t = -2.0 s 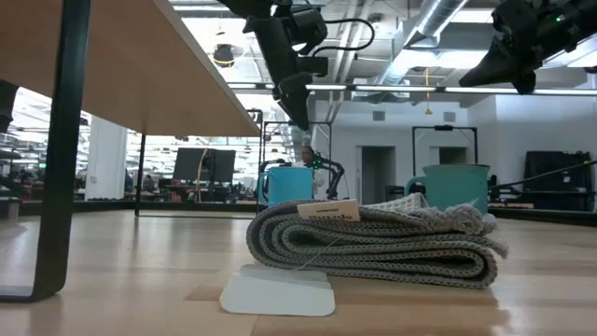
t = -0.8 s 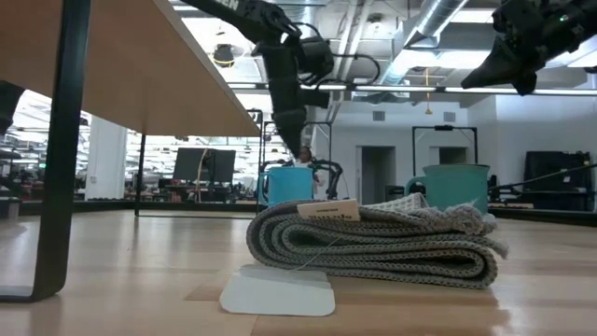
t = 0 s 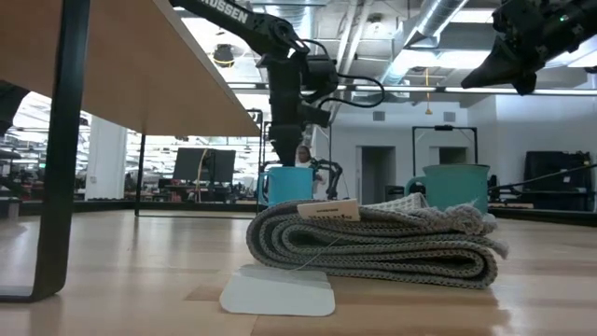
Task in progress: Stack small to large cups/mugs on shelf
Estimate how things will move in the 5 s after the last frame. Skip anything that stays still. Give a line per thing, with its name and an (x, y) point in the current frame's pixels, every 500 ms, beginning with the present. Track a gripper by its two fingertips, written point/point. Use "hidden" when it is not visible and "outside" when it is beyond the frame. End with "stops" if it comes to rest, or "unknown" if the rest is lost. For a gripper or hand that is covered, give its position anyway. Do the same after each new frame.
small blue mug: (287, 190) (287, 190) (287, 190) (287, 190) (287, 190) (288, 189) (295, 178) (302, 119) (283, 64) (270, 15) (266, 11)
robot's left gripper: (291, 168)/(291, 171) (291, 164)/(291, 167) (292, 162)/(292, 166) (287, 170)/(287, 173) (287, 177)/(287, 179) (286, 178)/(286, 178) (292, 169)/(292, 169) (283, 114)/(283, 114) (262, 58)/(262, 58) (245, 9)/(245, 9) (242, 21)/(242, 21)

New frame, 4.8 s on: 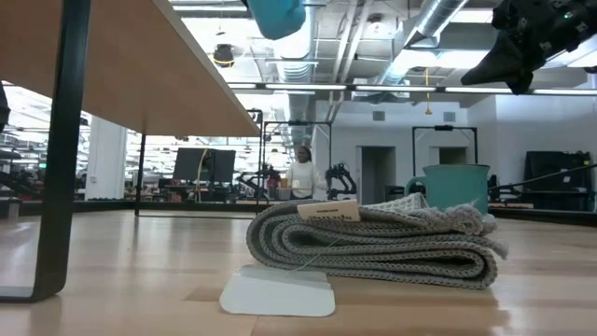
small blue mug: (277, 8) (249, 15) (220, 21) (191, 22) (164, 7) (168, 12) (167, 10) (165, 8) (162, 8) (159, 6) (158, 6)
robot's left gripper: (247, 5)/(247, 5) (218, 26)/(218, 26) (171, 21)/(171, 21) (140, 5)/(140, 5) (110, 25)/(110, 25) (109, 25)/(109, 25) (106, 20)/(106, 20) (107, 20)/(107, 20) (106, 20)/(106, 20) (104, 19)/(105, 19) (90, 10)/(101, 11)

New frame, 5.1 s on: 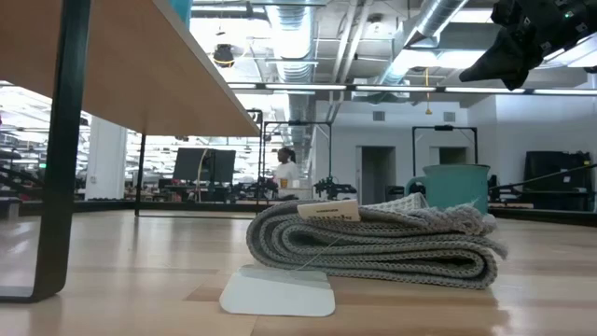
robot's left gripper: (92, 9)/(103, 11) outside outside outside (84, 2)/(96, 4) outside (87, 2)/(98, 3) (94, 9)/(104, 10) (106, 14)/(125, 14) (89, 2)/(120, 3) outside

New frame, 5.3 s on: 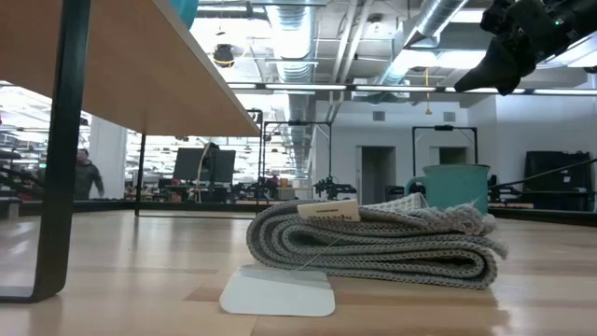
robot's left gripper: outside outside outside outside outside (142, 1)/outside outside outside (128, 19)/(137, 14) (125, 28)/(134, 23) (121, 31)/(126, 22)
robot's right gripper: (455, 88)/(455, 89) (455, 88)/(455, 89) (455, 88)/(455, 89) (455, 88)/(455, 89) (455, 88)/(455, 89) (455, 88)/(455, 89) (440, 60)/(440, 61) (424, 56)/(424, 58) (406, 67)/(407, 68) (414, 86)/(415, 87) (415, 87)/(416, 88)

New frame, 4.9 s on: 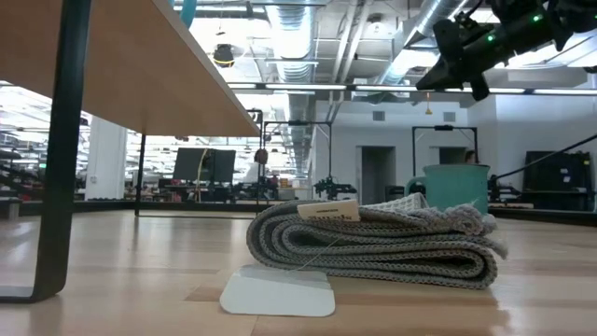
robot's left gripper: (120, 34)/(126, 26) (120, 21)/(124, 11) (121, 24)/(124, 17) (115, 12)/outside (105, 1)/outside outside (160, 28)/(151, 11) (162, 62)/(157, 48) (164, 62)/(159, 49) (154, 57)/(148, 45) (131, 38)/(125, 24)
robot's right gripper: (415, 87)/(416, 88) (414, 86)/(415, 87) (412, 86)/(413, 87) (413, 86)/(414, 87) (413, 86)/(414, 87) (413, 85)/(414, 86) (413, 86)/(414, 88) (425, 110)/(425, 111) (431, 119)/(434, 121) (423, 109)/(430, 116) (426, 142)/(433, 145)

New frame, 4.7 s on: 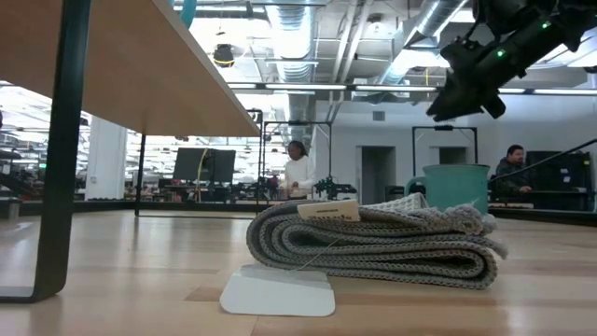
large teal-green mug: (452, 195) (452, 195) (453, 194) (445, 193) (401, 190) (357, 187) (323, 186) (301, 188) (287, 189) (285, 188) (282, 187)
robot's right gripper: (426, 114)/(433, 121) (427, 163)/(434, 165) (431, 185)/(437, 186) (430, 184)/(432, 184) (416, 179)/(418, 180) (356, 170)/(357, 170) (290, 177)/(291, 177) (276, 182)/(277, 182) (275, 183)/(277, 183) (267, 175)/(269, 176) (268, 175)/(270, 175)

